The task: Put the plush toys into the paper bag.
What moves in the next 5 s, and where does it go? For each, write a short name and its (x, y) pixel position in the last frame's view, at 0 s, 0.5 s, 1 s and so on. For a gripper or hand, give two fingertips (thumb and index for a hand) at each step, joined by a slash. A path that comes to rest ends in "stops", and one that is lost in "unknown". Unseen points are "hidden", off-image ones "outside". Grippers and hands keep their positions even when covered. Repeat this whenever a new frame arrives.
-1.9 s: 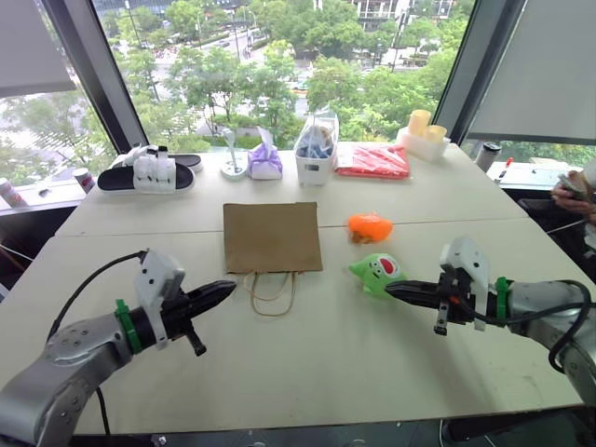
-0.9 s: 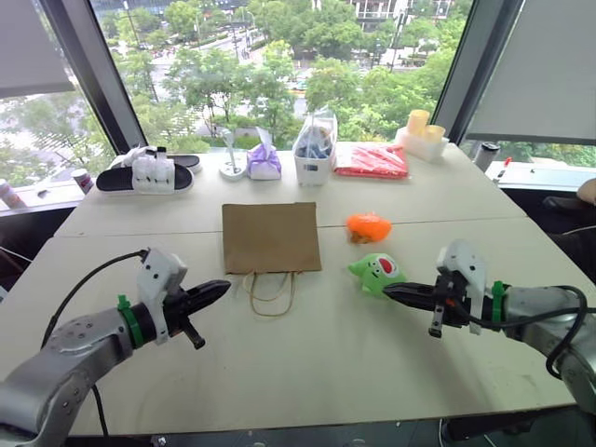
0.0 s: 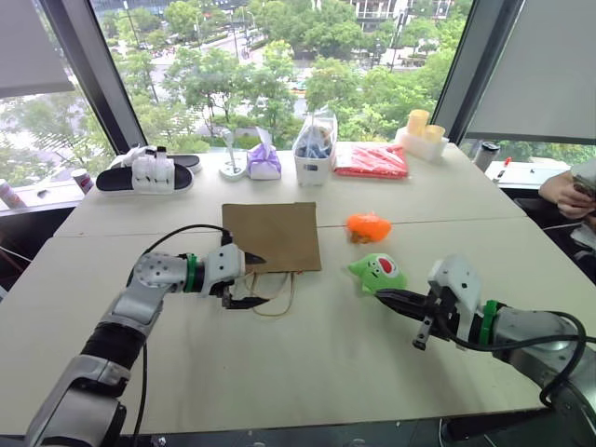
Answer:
brown paper bag: (271, 238) (266, 238) (269, 243) (259, 240) (262, 247) (268, 250) (274, 254) (274, 254) (272, 255) (272, 258) (272, 264)
green plush toy: (378, 275) (372, 273) (370, 272) (366, 272) (364, 272) (367, 271) (370, 270) (362, 265) (328, 267) (287, 270) (273, 277)
orange plush toy: (369, 228) (363, 227) stops
left gripper: (266, 261)/(270, 300) (266, 264)/(268, 269) (285, 234)/(286, 237) (280, 183)/(281, 185) (275, 197)/(276, 199) (285, 212)/(286, 215) (295, 228)/(296, 231) (292, 224)/(293, 227) (296, 214)/(297, 217) (306, 211)/(307, 214) (307, 212)/(308, 214)
right gripper: (374, 294)/(376, 291) (354, 296)/(356, 293) (298, 265)/(301, 263) (271, 259)/(274, 256) (292, 256)/(295, 253) (328, 273)/(342, 258) (365, 290)/(389, 264) (361, 276)/(373, 265) (332, 275)/(337, 269) (287, 277)/(293, 270) (268, 292)/(295, 265)

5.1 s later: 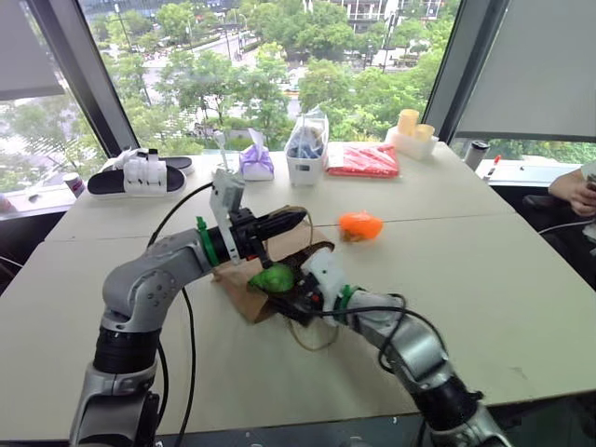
brown paper bag: (272, 265) (269, 265) (269, 264) (271, 264) (270, 263) (270, 262) (266, 261) stops
green plush toy: (273, 278) (268, 278) (269, 277) (271, 277) (271, 276) (270, 271) (269, 265) hidden hidden hidden hidden
orange plush toy: (359, 227) (355, 226) (362, 231) (374, 238) (376, 276) (321, 266) (294, 260) (287, 265) (290, 264) (290, 264) (295, 261)
left gripper: (305, 211)/(306, 214) (297, 215)/(298, 217) (294, 212)/(295, 215) (294, 209)/(295, 211) (295, 205)/(296, 206) (302, 207)/(303, 210) (305, 208)/(306, 211) (301, 208)/(302, 211) (299, 207)/(300, 210) (300, 207)/(301, 210) (299, 199)/(300, 202)
right gripper: (267, 297)/(300, 264) (352, 251)/(384, 231) (367, 238)/(389, 224) (378, 243)/(390, 234) (379, 280)/(386, 275) (323, 270)/(330, 264) (300, 267)/(314, 256) (305, 284)/(331, 264) (324, 314)/(349, 295) (321, 304)/(328, 297) (328, 291)/(333, 287)
human hand: (593, 192)/(594, 204) (589, 191)/(594, 201) (589, 190)/(594, 201) (592, 191)/(594, 203) (593, 188)/(594, 201) (593, 189)/(594, 200) (592, 189)/(594, 200) (592, 189)/(594, 200) (591, 187)/(594, 200) (586, 178)/(593, 201) (584, 181)/(592, 201)

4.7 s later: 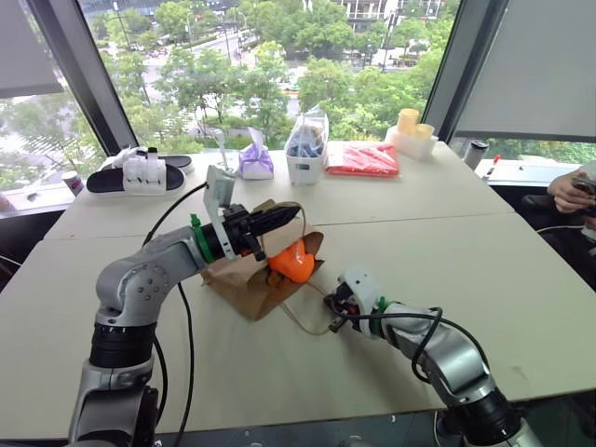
brown paper bag: (262, 261) (264, 261) (266, 261) (268, 261) (290, 251) (323, 241) (333, 254) (326, 245) stops
green plush toy: hidden hidden (278, 263) (280, 263) (298, 253) (326, 243) (340, 255) (329, 246) stops
orange plush toy: (291, 264) (297, 259) (303, 257) (304, 256) (319, 237) (337, 215) (333, 227) (331, 220) stops
left gripper: (300, 207)/(301, 210) (298, 194)/(299, 197) (297, 186)/(298, 189) (297, 191)/(298, 193) (296, 187)/(297, 190) (294, 183)/(295, 186) (294, 183)/(296, 185) (302, 171)/(308, 174) (281, 197)/(304, 203) (286, 233)/(304, 247) (294, 256)/(312, 277)
right gripper: (323, 300)/(326, 297) (332, 286)/(337, 281) (333, 284)/(349, 271) (327, 288)/(338, 278) (349, 248)/(352, 245) (377, 202)/(380, 200) (378, 215)/(381, 213) (374, 217)/(386, 210) (357, 216)/(389, 200) (401, 215)/(438, 204) (402, 227)/(429, 221)
human hand: (585, 176)/(593, 201) (583, 185)/(591, 201) (581, 191)/(590, 201) (589, 193)/(593, 205) stops

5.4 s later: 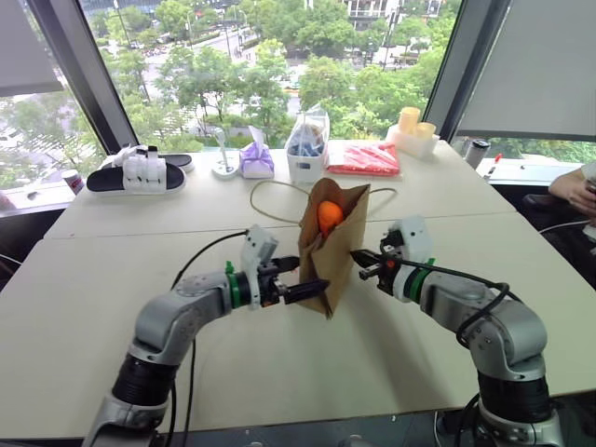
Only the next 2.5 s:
brown paper bag: (330, 247) (331, 245) (337, 249) (345, 257) (327, 253) (320, 251)
orange plush toy: (331, 221) (332, 218) (345, 227) (363, 243) (348, 235) (341, 231)
left gripper: (304, 261)/(330, 283) (311, 264)/(324, 274) (307, 265)/(309, 268) (297, 266)/(299, 270) (275, 259)/(277, 262) (256, 254)/(259, 270)
right gripper: (350, 253)/(353, 250) (339, 260)/(342, 258) (376, 267)/(379, 264) (442, 275)/(445, 272) (437, 277)/(440, 274) (413, 285)/(415, 282)

